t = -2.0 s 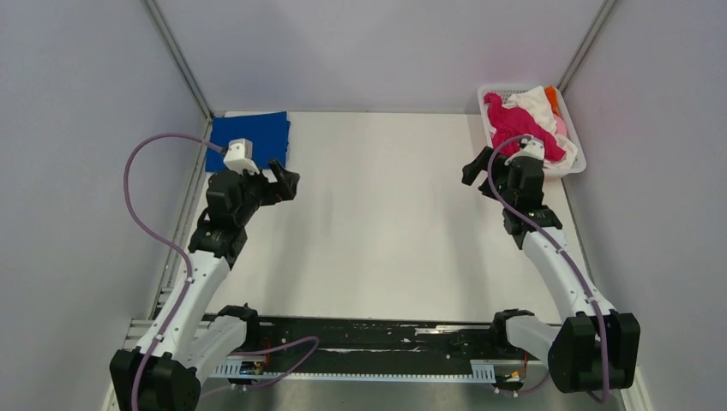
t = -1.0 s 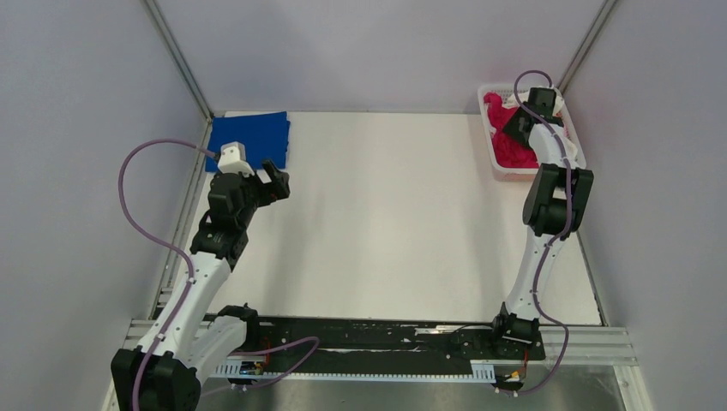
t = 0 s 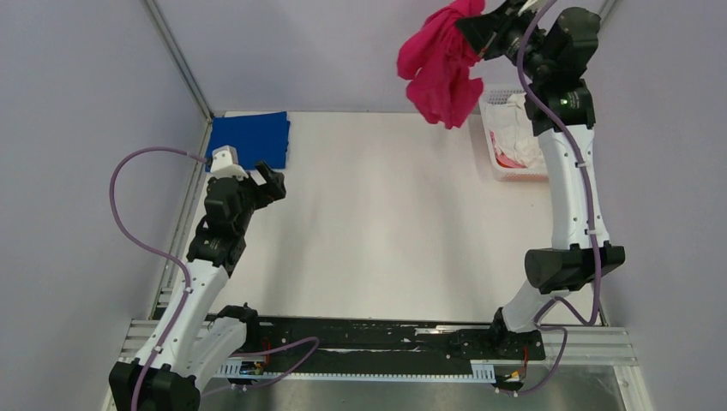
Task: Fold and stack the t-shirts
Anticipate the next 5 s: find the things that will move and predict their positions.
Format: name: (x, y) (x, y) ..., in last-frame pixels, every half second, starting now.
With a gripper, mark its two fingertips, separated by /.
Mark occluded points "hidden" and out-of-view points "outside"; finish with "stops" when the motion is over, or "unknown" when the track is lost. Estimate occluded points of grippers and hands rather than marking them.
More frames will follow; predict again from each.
red t-shirt: (441, 64) (381, 203) (389, 216) (389, 216) (388, 216) (384, 209) (367, 185) (369, 200) (358, 238) (374, 241) (374, 239)
robot's left gripper: (250, 184)/(280, 174) (245, 193)/(274, 180) (273, 205)/(300, 194) (307, 186)/(333, 178) (328, 191)/(340, 188) (323, 177)/(323, 177) (283, 132)/(283, 132) (204, 139)/(204, 139) (250, 110)/(250, 110) (298, 160)/(325, 164) (302, 130)/(331, 130)
robot's right gripper: (464, 20)/(465, 20) (439, 144)/(451, 147) (434, 184)/(463, 192) (402, 214)/(429, 214) (406, 225)/(418, 226) (440, 198)/(441, 198) (486, 139)/(487, 139) (526, 151)/(527, 151) (511, 138)/(512, 137) (460, 171)/(485, 177) (446, 151)/(476, 160)

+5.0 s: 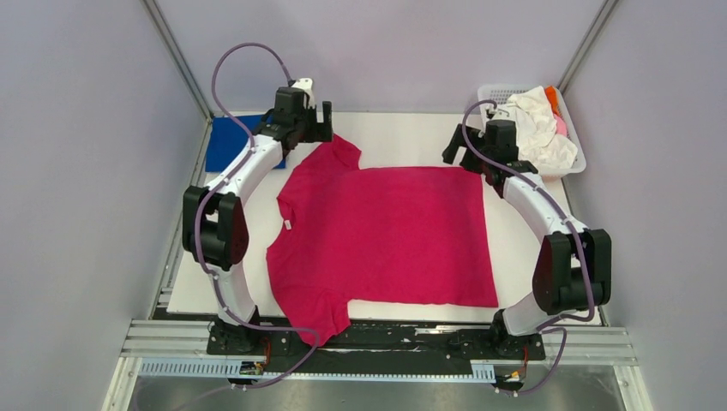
red t-shirt: (374, 238) (374, 238) (374, 238) (374, 238) (374, 238) (374, 237) (374, 231) (374, 224) (374, 211) stops
robot's left gripper: (303, 132)/(332, 132) (329, 161)/(353, 155) (342, 156)/(362, 146) (352, 143)/(371, 133) (345, 143)/(368, 137) (311, 164)/(339, 159) (299, 189)/(325, 180) (298, 169)/(323, 158) (302, 150)/(326, 139) (305, 140)/(334, 134) (303, 236)/(335, 235)
robot's right gripper: (444, 154)/(474, 163) (439, 173)/(466, 183) (445, 179)/(472, 191) (446, 179)/(474, 191) (447, 179)/(475, 191) (446, 184)/(473, 196) (441, 188)/(467, 200) (440, 171)/(466, 183) (443, 161)/(469, 172) (448, 139)/(476, 149) (471, 188)/(497, 207)

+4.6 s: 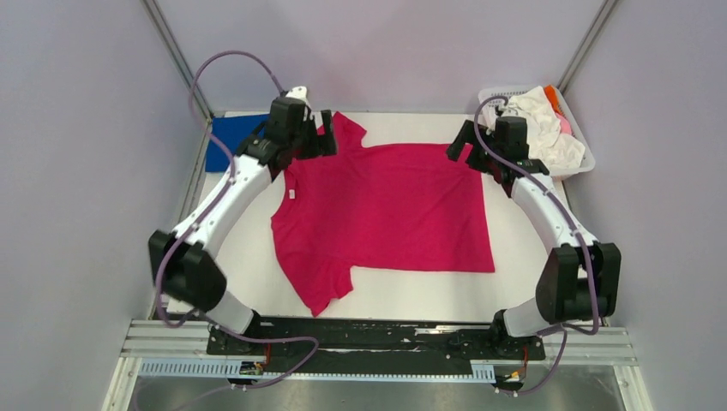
red t-shirt: (374, 210) (374, 210) (374, 210) (374, 210) (374, 210) (374, 210) (375, 209) (378, 207) (378, 202) (378, 195) (378, 189)
robot's left gripper: (303, 149)/(334, 144) (304, 266)/(334, 267) (305, 305)/(323, 306) (315, 308)/(320, 308) (309, 310)/(309, 310) (318, 311)/(318, 311) (322, 307)/(322, 307) (338, 288)/(338, 288) (333, 243)/(333, 243) (322, 209)/(322, 209) (319, 185)/(319, 185)
robot's right gripper: (449, 151)/(478, 162) (481, 190)/(506, 212) (482, 196)/(507, 218) (482, 197)/(507, 220) (480, 233)/(501, 258) (478, 262)/(489, 277) (481, 264)/(484, 268) (479, 256)/(480, 257) (477, 243)/(478, 244) (479, 221)/(480, 222) (481, 206)/(481, 207)

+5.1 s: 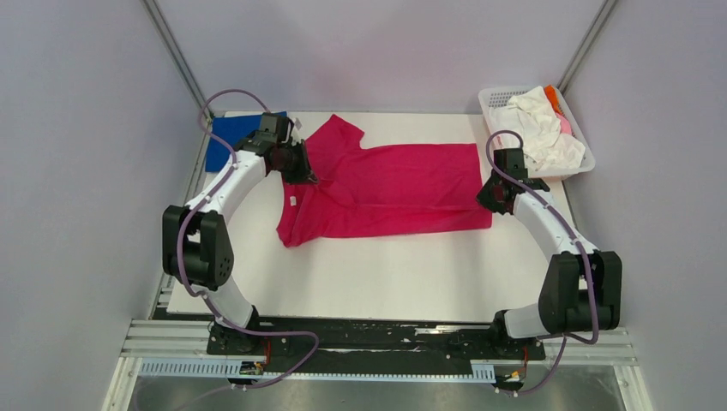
red t-shirt: (378, 187) (377, 185) (377, 185) (377, 185) (372, 198) (370, 220) (372, 230) stops
robot's left gripper: (316, 181)/(316, 181) (314, 171)/(324, 168) (300, 176)/(328, 170) (305, 216)/(331, 208) (296, 228)/(323, 219) (292, 255)/(320, 246) (287, 270)/(317, 263) (278, 268)/(309, 261) (285, 258)/(315, 249) (310, 168)/(339, 161) (318, 145)/(343, 143)
robot's right gripper: (482, 203)/(483, 203) (477, 190)/(480, 192) (453, 182)/(481, 198) (444, 199)/(470, 214) (449, 211)/(473, 229) (451, 235)/(475, 258) (457, 249)/(481, 274) (463, 251)/(488, 276) (466, 236)/(492, 258) (467, 193)/(493, 213) (468, 192)/(493, 212)

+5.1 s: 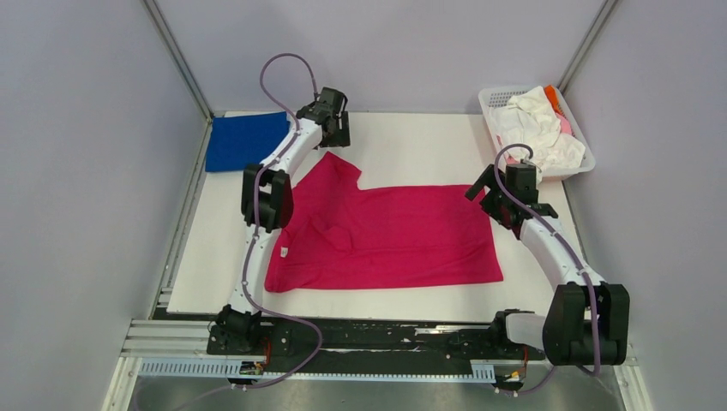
red t-shirt: (375, 234) (375, 234) (375, 234) (375, 235) (377, 235) (377, 235) (379, 236) (382, 239) (383, 245) (385, 249) (383, 252)
robot's left gripper: (318, 147)/(342, 145) (324, 154)/(340, 153) (330, 156)/(330, 156) (326, 166)/(326, 166) (325, 167)/(325, 167) (323, 174)/(323, 174) (322, 184)/(322, 184) (317, 198)/(317, 198) (312, 212)/(312, 212) (307, 234)/(307, 234) (299, 270)/(319, 269)
robot's right gripper: (467, 193)/(493, 213) (465, 194)/(491, 214) (466, 191)/(491, 210) (455, 166)/(481, 180) (463, 179)/(486, 189) (473, 185)/(487, 191) (478, 189)/(479, 189) (478, 192)/(479, 192) (484, 195)/(484, 196) (483, 195)/(484, 195) (482, 213)/(491, 217)

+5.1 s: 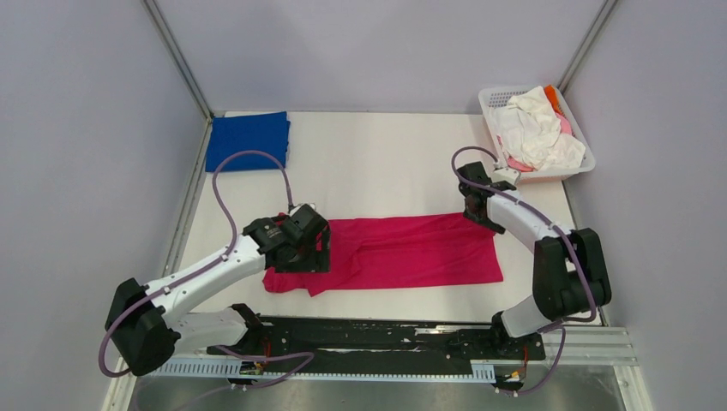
red t-shirt: (383, 252) (383, 252) (385, 241) (380, 210) (377, 203) stops
robot's left gripper: (295, 269)/(326, 269) (302, 250)/(333, 244) (311, 214)/(334, 198) (365, 136)/(378, 119) (375, 129)/(387, 114) (374, 130)/(389, 116) (366, 91)/(387, 83) (343, 154)/(368, 147) (330, 159)/(356, 152) (318, 242)/(345, 238) (327, 291)/(347, 289)
robot's right gripper: (481, 218)/(502, 227) (468, 208)/(499, 226) (428, 213)/(456, 225) (393, 250)/(419, 255) (362, 276)/(385, 273) (375, 247)/(402, 247) (372, 264)/(392, 263) (359, 287)/(381, 284) (360, 287)/(379, 273) (390, 270)/(417, 266) (404, 283)/(420, 286)

